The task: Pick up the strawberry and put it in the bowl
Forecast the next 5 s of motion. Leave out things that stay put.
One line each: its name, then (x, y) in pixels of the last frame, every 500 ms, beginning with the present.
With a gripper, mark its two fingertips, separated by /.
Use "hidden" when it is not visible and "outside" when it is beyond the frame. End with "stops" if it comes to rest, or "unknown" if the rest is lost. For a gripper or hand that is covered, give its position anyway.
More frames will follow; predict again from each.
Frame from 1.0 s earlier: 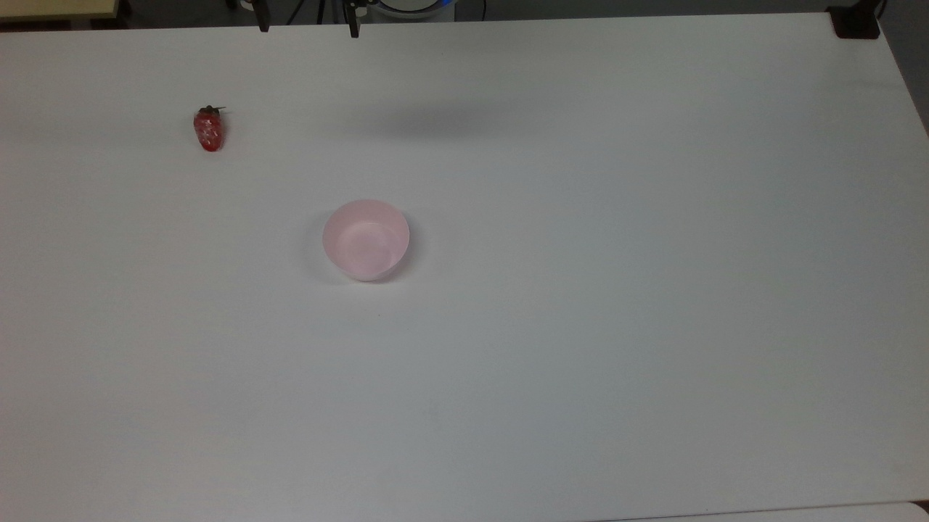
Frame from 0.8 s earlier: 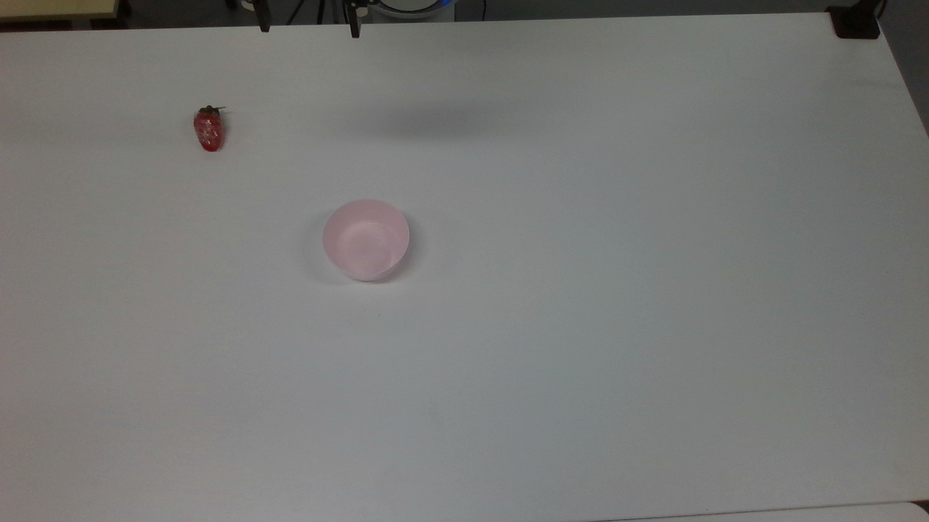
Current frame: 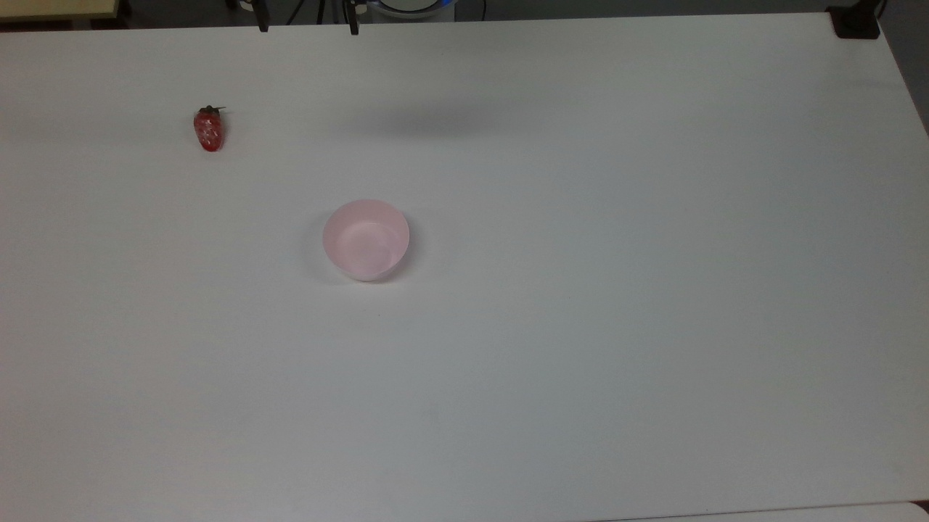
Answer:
red strawberry: (209, 129) (209, 129) (209, 129) (209, 129) (210, 130) (222, 133) (248, 136) (307, 191) (349, 238) (376, 250) (376, 246)
black robot gripper: (264, 30)/(354, 33) outside (133, 57)/(206, 64) (153, 108)/(218, 114) (181, 136)/(239, 140) (210, 145)/(238, 148) (237, 148)/(267, 151) (295, 204)/(325, 208) (330, 245)/(367, 253) (333, 225)/(390, 239) (298, 132)/(372, 151)

